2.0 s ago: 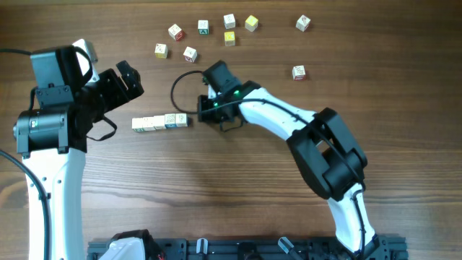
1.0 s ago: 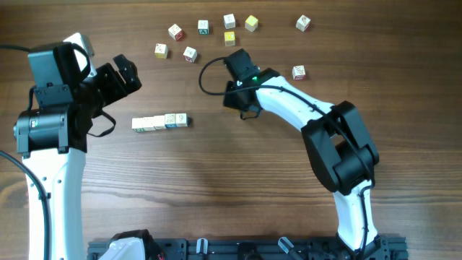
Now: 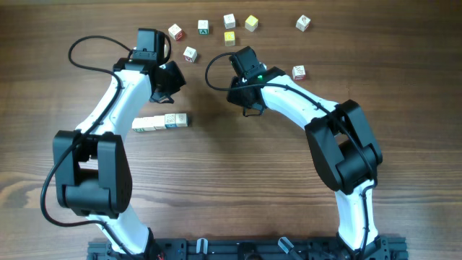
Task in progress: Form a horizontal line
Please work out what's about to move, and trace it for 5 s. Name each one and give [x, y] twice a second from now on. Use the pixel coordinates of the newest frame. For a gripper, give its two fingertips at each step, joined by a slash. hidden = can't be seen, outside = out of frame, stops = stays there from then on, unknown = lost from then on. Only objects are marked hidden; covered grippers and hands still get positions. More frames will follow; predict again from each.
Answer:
robot's left gripper: [174, 86]/[174, 86] [166, 91]/[166, 91] [169, 106]/[169, 106] [169, 108]/[169, 108] [169, 110]/[169, 110] [169, 111]/[169, 111] [169, 106]/[169, 106] [175, 101]/[175, 101] [177, 105]/[177, 105] stops

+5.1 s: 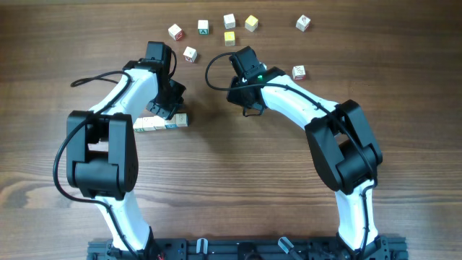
robot's left gripper: [177, 108]/[177, 108] [169, 92]/[170, 92] [109, 108]/[109, 108] [120, 125]/[120, 125] [123, 125]/[123, 125] [132, 122]/[132, 122] stops
robot's right gripper: [240, 98]/[241, 98] [240, 98]/[241, 98] [235, 97]/[236, 97] [222, 112]/[222, 112] [210, 117]/[210, 117] [200, 120]/[200, 120] [198, 120]/[199, 120] [192, 124]/[192, 124] [194, 125]/[194, 125] [207, 100]/[207, 100] [195, 91]/[195, 91]

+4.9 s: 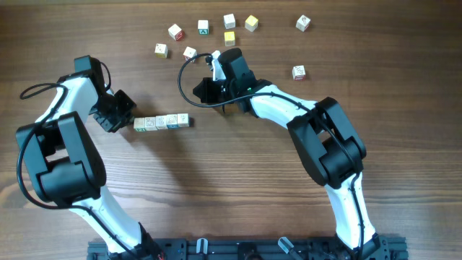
robot's right gripper: [195, 91]/[195, 91] [183, 81]/[183, 81] [182, 98]/[183, 98] [182, 103]/[182, 103] [180, 102]/[180, 102] [180, 103]/[181, 103] [181, 103]/[181, 103] [179, 105]/[180, 105] stops

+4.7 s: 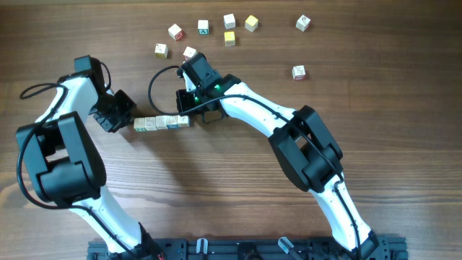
robot's right gripper: [179, 107]/[180, 107] [180, 108]/[180, 108] [180, 109]/[180, 109] [180, 109]/[180, 109] [180, 110]/[180, 110] [182, 108]/[182, 108] [205, 106]/[206, 106] [199, 118]/[199, 119] [192, 120]/[193, 120] stops

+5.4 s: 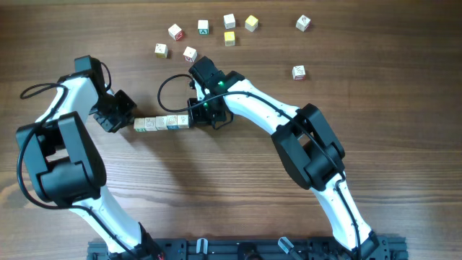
robot's left gripper: [134, 122]/[134, 122] [128, 123]/[129, 123] [117, 126]/[117, 126] stops
robot's right gripper: [194, 123]/[194, 123] [198, 116]/[198, 116] [190, 85]/[190, 85] [173, 97]/[173, 97] [167, 104]/[167, 104] [168, 103]/[168, 103] [168, 106]/[168, 106] [170, 109]/[170, 109] stops

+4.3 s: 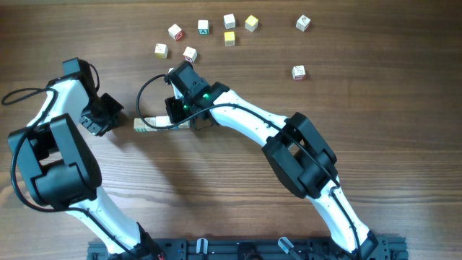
robot's left gripper: [116, 127]/[116, 126] [116, 127]/[116, 127] [116, 127]/[116, 126] [116, 127]/[116, 126] [115, 127]/[115, 127] [99, 112]/[99, 112] [133, 139]/[133, 139] [151, 138]/[151, 138] [143, 139]/[143, 139] stops
robot's right gripper: [171, 112]/[172, 112] [171, 112]/[171, 112] [170, 112]/[170, 112] [169, 109]/[169, 109] [214, 91]/[215, 91] [229, 89]/[230, 89] stops

